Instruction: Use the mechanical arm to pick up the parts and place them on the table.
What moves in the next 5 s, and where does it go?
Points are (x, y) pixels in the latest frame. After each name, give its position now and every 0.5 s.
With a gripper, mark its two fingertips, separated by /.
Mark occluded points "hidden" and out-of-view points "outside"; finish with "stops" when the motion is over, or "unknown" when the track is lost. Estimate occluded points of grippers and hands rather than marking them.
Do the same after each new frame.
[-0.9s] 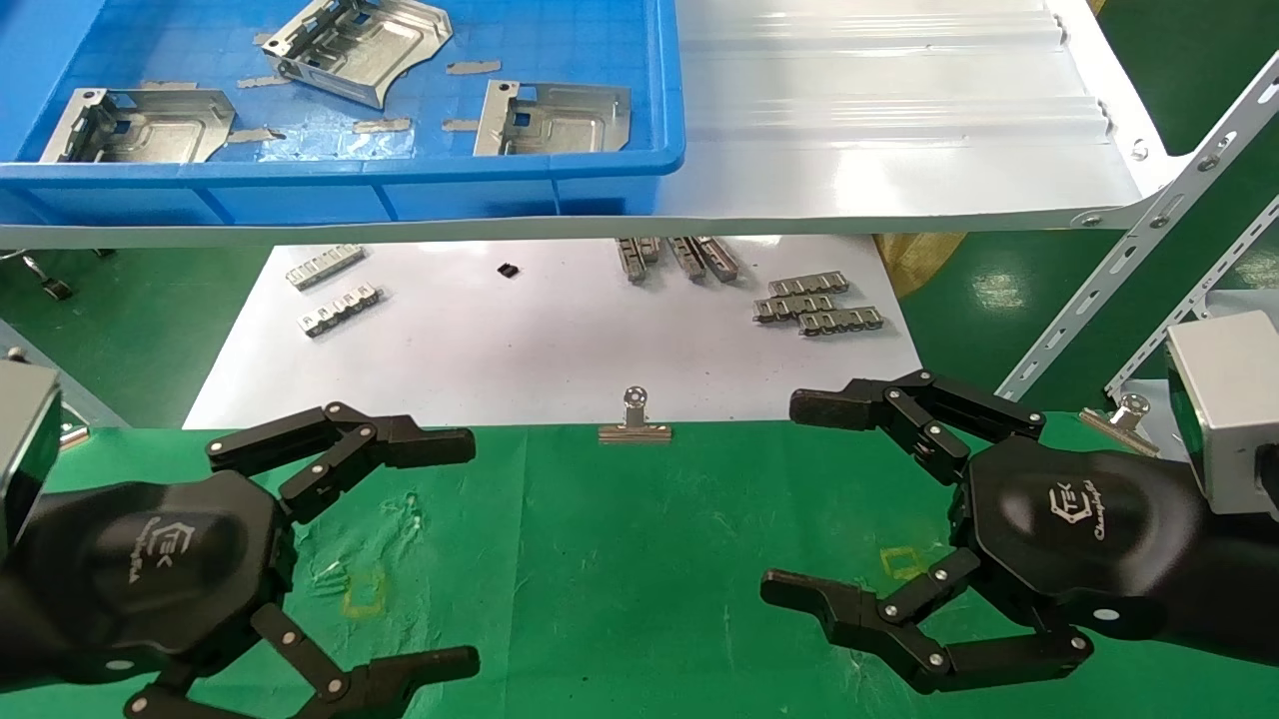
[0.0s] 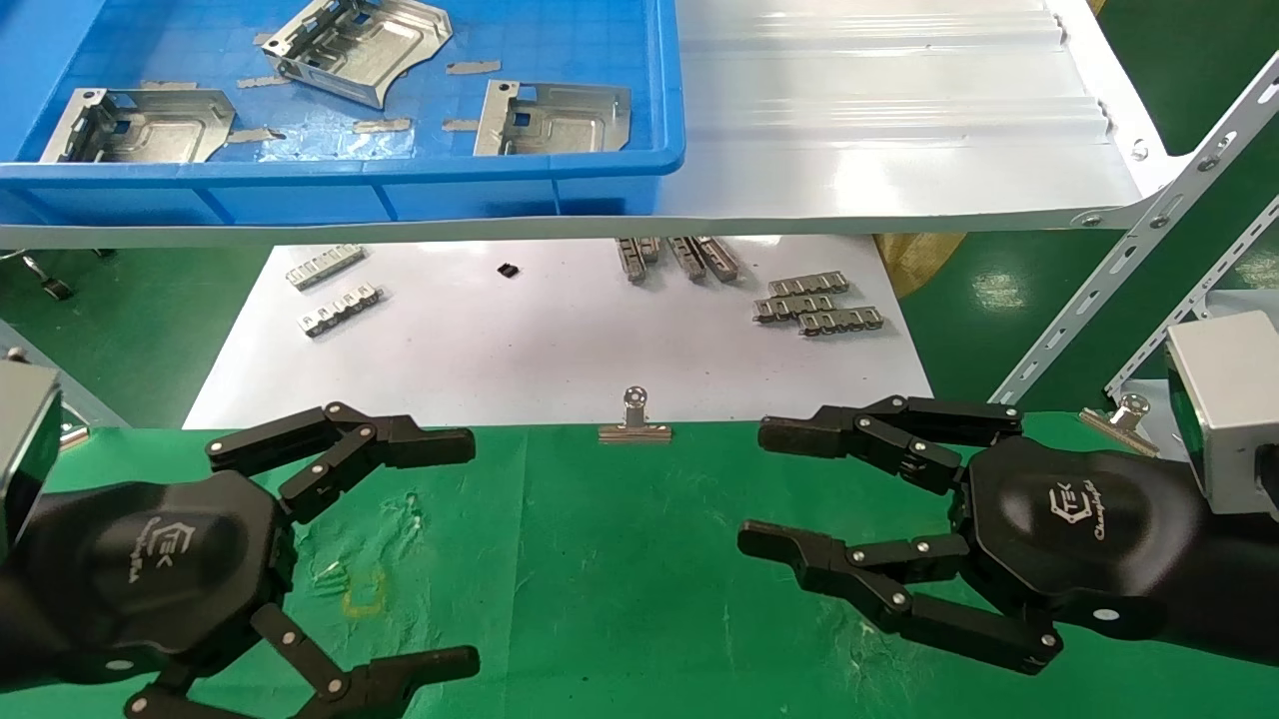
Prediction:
stamped metal bracket: (360, 44) (360, 44) (360, 44) (360, 44) (360, 44) (392, 31) (432, 14) (494, 224) (406, 509) (366, 567) (351, 592)
left gripper: (474, 445)/(478, 661) (478, 154)/(518, 302) (398, 31)/(381, 72) (366, 32)/(339, 50) (351, 32)/(339, 45) (374, 18)/(367, 30) (406, 2)/(402, 16) (506, 130)/(512, 162) (452, 419)/(444, 439) (406, 497)/(396, 519) (393, 520)/(388, 548)
right gripper: (759, 433)/(739, 537) (747, 465)/(739, 499) (746, 472)/(741, 489) (745, 473)/(741, 487) (747, 467)/(740, 497) (762, 441)/(745, 531) (779, 411)/(751, 571) (791, 405)/(761, 585) stops

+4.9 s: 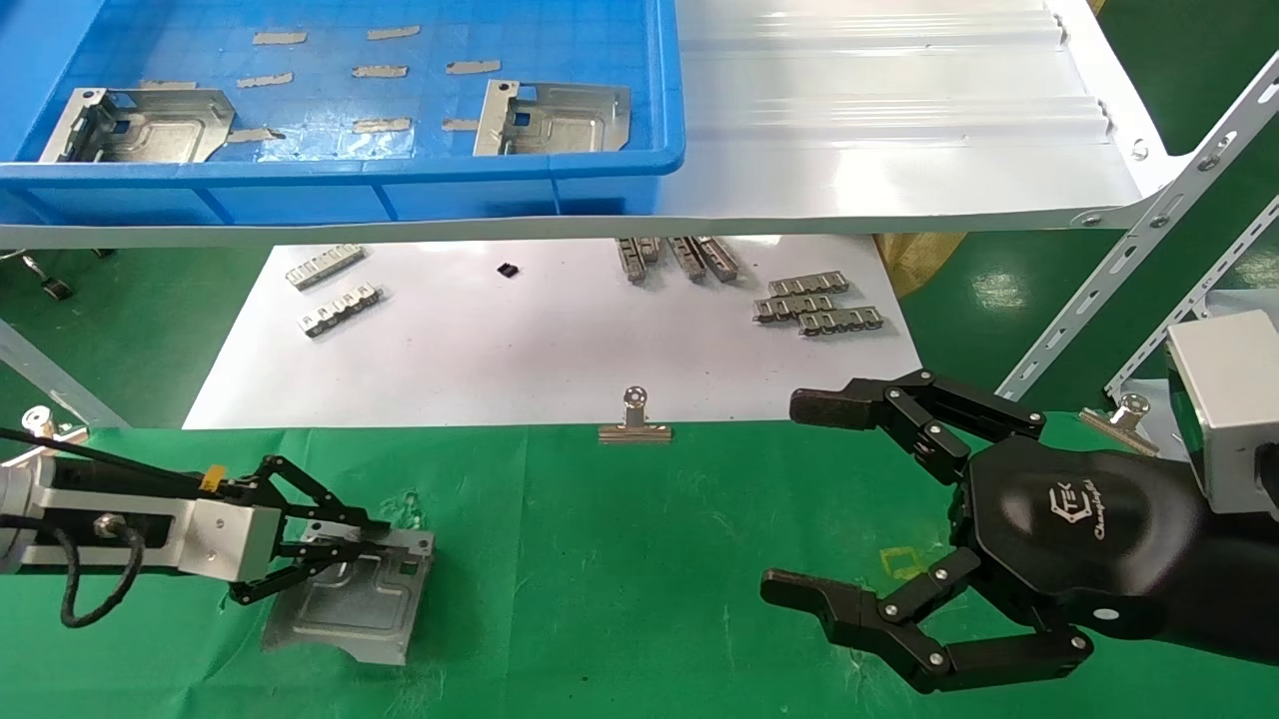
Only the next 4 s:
left gripper: (390, 527)/(384, 549) (406, 491)/(405, 544) (399, 448)/(405, 542) (415, 422)/(429, 543) (435, 419)/(450, 564) (454, 420)/(467, 590) (473, 438)/(479, 645) (477, 451)/(480, 674) (474, 446)/(480, 665)

